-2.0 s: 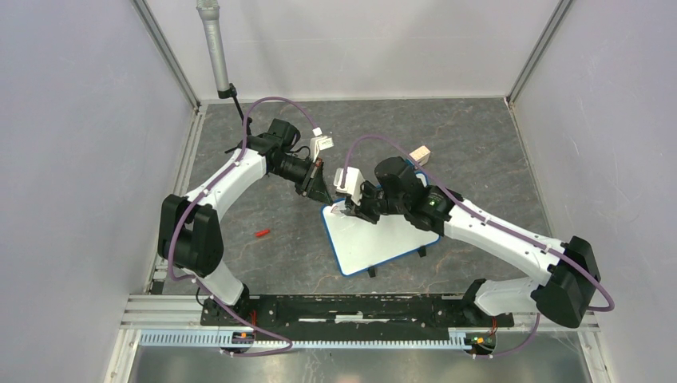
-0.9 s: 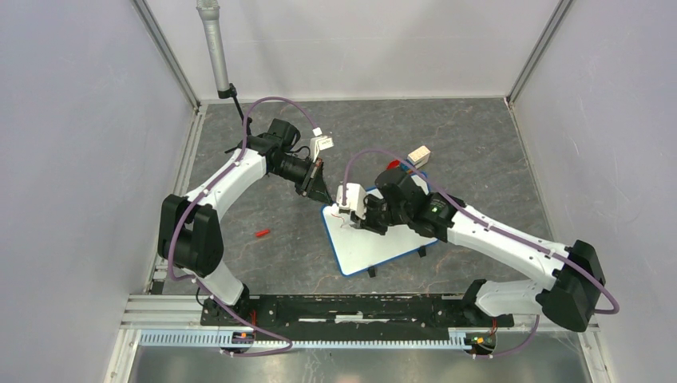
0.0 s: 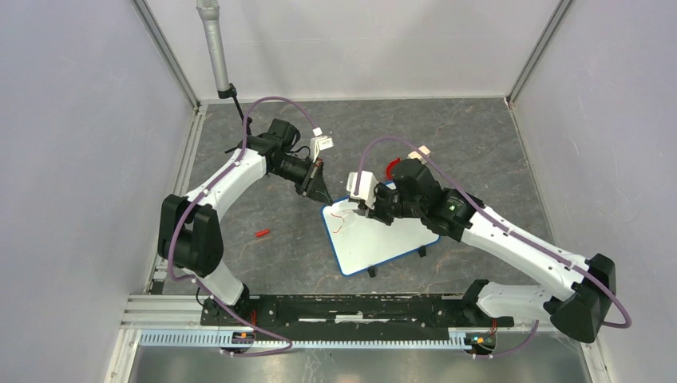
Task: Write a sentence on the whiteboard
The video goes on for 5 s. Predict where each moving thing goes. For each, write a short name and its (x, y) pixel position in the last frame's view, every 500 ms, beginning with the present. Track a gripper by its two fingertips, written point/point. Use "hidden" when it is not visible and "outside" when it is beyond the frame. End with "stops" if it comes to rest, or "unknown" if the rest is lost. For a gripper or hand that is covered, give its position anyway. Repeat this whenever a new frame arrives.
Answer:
red whiteboard marker: (360, 211) (359, 213) (360, 215) (362, 221) (365, 214) (367, 214) (368, 218) (369, 212) (371, 215) (373, 219) (376, 211)
robot's right gripper: (358, 210)/(358, 208) (361, 213)/(361, 211) (363, 214)/(364, 212) (364, 222)/(364, 220) (365, 212)/(366, 210) (368, 212)/(368, 210) (369, 219)/(369, 217) (369, 210)/(369, 208) (372, 210)/(373, 208) (372, 218)/(373, 217) (374, 211)/(375, 209)

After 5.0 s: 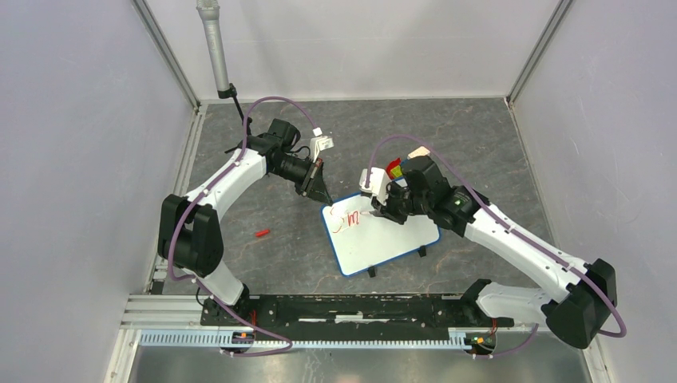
red whiteboard marker: (376, 212) (377, 208) (377, 210) (380, 217) (378, 207) (376, 205) (379, 200) (381, 198) (385, 213) (388, 211) (392, 205)
robot's right gripper: (374, 211)/(375, 209) (378, 207)/(379, 205) (378, 209)/(378, 207) (381, 216)/(381, 214) (373, 201)/(374, 199) (375, 204)/(375, 202) (379, 198)/(380, 196) (381, 193)/(381, 192) (385, 212)/(386, 210) (389, 209)/(389, 208) (394, 201)/(394, 200)

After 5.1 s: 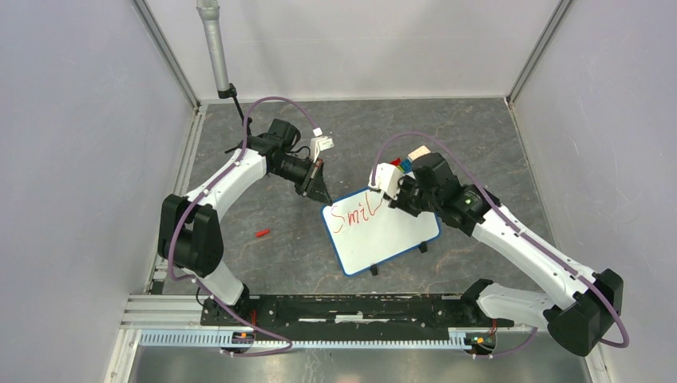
red whiteboard marker: (392, 204) (389, 205) (391, 212) (394, 212) (403, 204) (404, 206) (401, 208) (402, 206) (407, 199) (408, 199) (411, 195)
robot's right gripper: (394, 198)/(395, 196) (388, 200)/(388, 199) (391, 210)/(392, 209) (396, 211)/(396, 209) (402, 202)/(403, 200) (403, 204)/(403, 202) (401, 205)/(402, 204) (402, 203)/(403, 201) (401, 201)/(402, 199) (409, 196)/(410, 194) (410, 193)/(411, 191)

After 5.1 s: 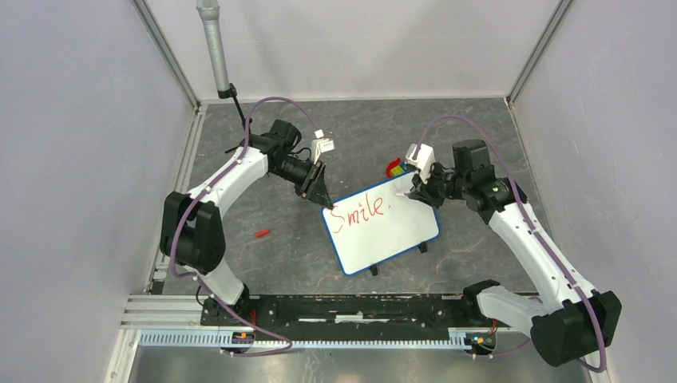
robot's right gripper: (410, 193)/(411, 191) (414, 193)/(414, 191) (413, 192)/(413, 190) (407, 196)/(408, 194) (413, 199)/(414, 197) (409, 207)/(410, 205) (412, 199)/(413, 198) (413, 195)/(414, 194) stops

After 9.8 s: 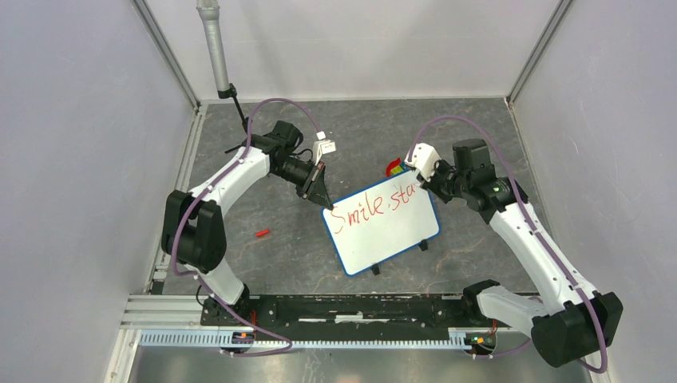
red whiteboard marker: (423, 187) (423, 187) (424, 190) (424, 190) (425, 185) (425, 194) (423, 202) (414, 210) (390, 233) (380, 242) (378, 248)
robot's right gripper: (426, 185)/(427, 183) (426, 182)/(427, 181) (428, 188)/(429, 186) (431, 184)/(431, 182) (430, 182)/(431, 180) (431, 192)/(432, 191) (424, 199)/(425, 198) (412, 209)/(413, 207) (388, 231)/(389, 229) (378, 241)/(378, 239) (368, 248)/(368, 246)

